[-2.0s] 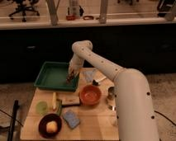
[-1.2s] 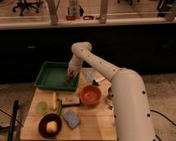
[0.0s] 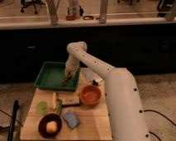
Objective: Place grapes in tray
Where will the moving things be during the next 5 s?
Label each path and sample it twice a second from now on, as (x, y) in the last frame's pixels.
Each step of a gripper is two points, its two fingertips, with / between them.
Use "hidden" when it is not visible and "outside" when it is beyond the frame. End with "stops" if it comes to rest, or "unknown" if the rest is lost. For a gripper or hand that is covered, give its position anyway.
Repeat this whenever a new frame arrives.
bunch of dark red grapes: (67, 79) (65, 78) (64, 77) (64, 78) (65, 80) (66, 83) stops
robot's right gripper: (69, 78)/(68, 78) (67, 77)/(66, 77) (65, 77)/(64, 77) (69, 78)/(59, 75) (72, 78)/(56, 74) stops

